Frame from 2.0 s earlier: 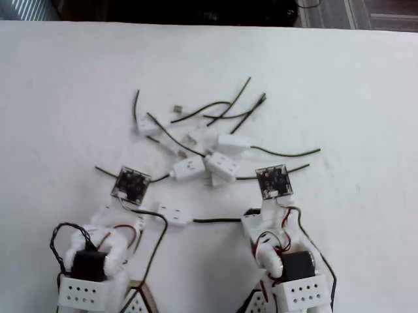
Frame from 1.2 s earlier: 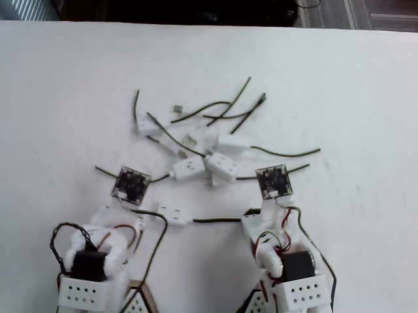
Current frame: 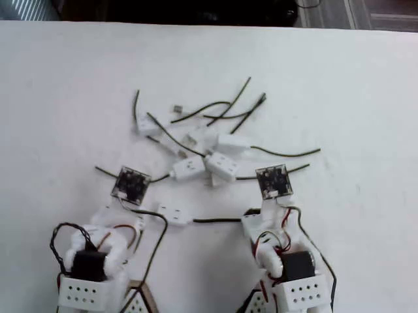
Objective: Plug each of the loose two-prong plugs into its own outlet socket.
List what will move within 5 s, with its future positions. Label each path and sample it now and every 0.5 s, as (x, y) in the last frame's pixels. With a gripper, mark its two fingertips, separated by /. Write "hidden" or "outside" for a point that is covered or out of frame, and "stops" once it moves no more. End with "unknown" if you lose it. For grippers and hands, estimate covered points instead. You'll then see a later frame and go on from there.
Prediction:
white two-prong plug with black cord: (222, 179) (222, 179) (222, 179) (222, 179) (222, 179) (222, 181) (253, 182) (287, 176) (298, 170) hidden hidden
left gripper: (120, 217)/(127, 218) (120, 217)/(127, 218) (117, 214)/(124, 216) (115, 212)/(121, 214) (112, 211)/(119, 212) stops
right gripper: (250, 211)/(256, 210) (251, 213)/(257, 212) (256, 180)/(265, 181) (252, 168)/(265, 172) (244, 171)/(260, 178) (250, 177)/(260, 183) (281, 162)/(288, 165) (297, 134)/(317, 138) (294, 148)/(324, 152) (281, 174)/(310, 169) (277, 183)/(308, 174)

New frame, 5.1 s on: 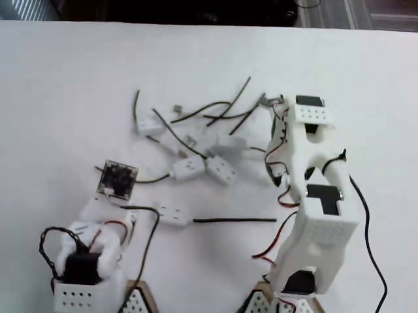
white two-prong plug with black cord: hidden hidden hidden hidden hidden (295, 156) (255, 165) (215, 174) (191, 189) (199, 187) (217, 184)
left gripper: (111, 211)/(118, 212) (111, 211)/(118, 212) (111, 211)/(118, 212) (111, 211)/(118, 212) (111, 211)/(118, 212) (111, 211)/(118, 212) (110, 173)/(116, 174) (109, 135)/(114, 135) (142, 137)/(146, 138) (175, 161)/(179, 163) (180, 171)/(184, 173)
right gripper: (276, 185)/(308, 175) (289, 176)/(308, 171) (288, 175)/(302, 171) (289, 169)/(301, 166) (290, 168)/(301, 166) (291, 162)/(302, 159) (250, 167)/(261, 163) (209, 172)/(220, 168) (184, 189)/(195, 182) (190, 192)/(201, 185) (208, 185)/(219, 181)

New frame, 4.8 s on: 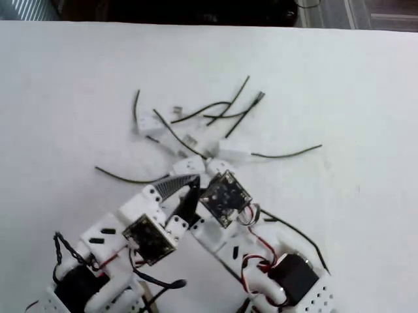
white two-prong plug with black cord: (203, 186) (238, 181) (271, 176) (276, 173) (281, 170) (283, 168) (283, 168) (283, 168) (277, 171) (228, 188) (202, 197)
white outlet socket with straight black cord: (176, 216) (176, 216) (176, 216) (176, 216) (176, 216) (179, 212) (193, 192) (205, 190) (208, 197) (208, 198) (212, 197)
left gripper: (195, 175)/(199, 177) (158, 164)/(162, 166) (157, 175)/(161, 178) (163, 185)/(165, 196) (170, 195)/(170, 214) (177, 199)/(177, 221) (189, 184)/(197, 202) (198, 179)/(216, 200) (178, 163)/(201, 183) (120, 175)/(147, 180) (103, 192)/(129, 190)
right gripper: (194, 193)/(204, 187) (229, 174)/(240, 171) (263, 167)/(275, 169) (268, 164)/(280, 167) (273, 161)/(286, 165) (276, 160)/(288, 164) (276, 161)/(288, 165) (277, 161)/(289, 165) (269, 163)/(282, 166) (218, 183)/(233, 180) (193, 192)/(207, 188)

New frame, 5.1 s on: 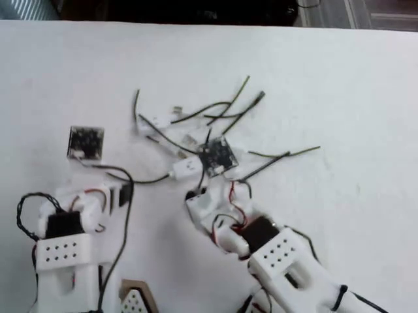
white two-prong plug with black cord: (199, 198) (204, 196) (203, 198) (203, 205) (204, 210) (208, 210) (225, 184) (261, 139) (275, 116) hidden hidden
white outlet socket with straight black cord: (213, 196) (219, 197) (219, 197) (220, 200) (221, 207) (224, 202) (242, 181) (277, 132) (288, 111) (284, 114) (280, 117)
right gripper: (190, 193)/(204, 188) (197, 192)/(209, 188) (196, 194)/(208, 190) (195, 202)/(208, 197) (197, 209)/(210, 205) (202, 214)/(214, 207) (219, 185)/(231, 179) (252, 136)/(265, 133) (266, 109)/(280, 109) (265, 111)/(279, 111) (265, 113)/(278, 112)

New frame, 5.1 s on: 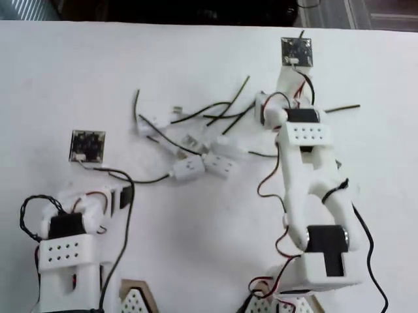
white two-prong plug with black cord: (171, 147) (171, 147) (171, 147) (171, 147) (171, 147) (171, 147) (171, 147) (171, 148) (177, 148) (201, 151) (226, 181)
white outlet socket with black cord: (153, 125) (153, 125) (153, 125) (153, 125) (153, 125) (153, 125) (153, 125) (153, 125) (157, 123) (170, 124) (169, 149)
right gripper: (265, 113)/(278, 113) (265, 114)/(278, 114) (265, 116)/(278, 116) (263, 121)/(285, 120) (250, 132)/(275, 129) (197, 152)/(219, 142) (170, 163)/(188, 148) (166, 156)/(179, 144) (172, 154)/(182, 145) (196, 154)/(206, 146) (224, 188)/(236, 181)

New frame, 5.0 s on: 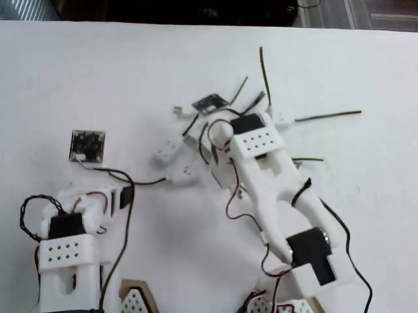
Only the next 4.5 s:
white two-prong plug with black cord: (226, 181) (238, 199) (236, 201) (234, 201) (232, 205) (228, 213) (227, 217) (227, 219) (231, 217) (236, 205)
white outlet socket with black cord: hidden (297, 243) (297, 246) (294, 246) (294, 246) (291, 247) (286, 240) (286, 238) (287, 238) (291, 238)
right gripper: (224, 188)/(236, 181) (238, 215)/(255, 207) (237, 214)/(259, 204) (233, 216)/(257, 205) (232, 220)/(256, 209) (231, 229)/(253, 215) (239, 239)/(260, 223) (240, 240)/(262, 224) (243, 237)/(264, 221) (239, 225)/(262, 212)

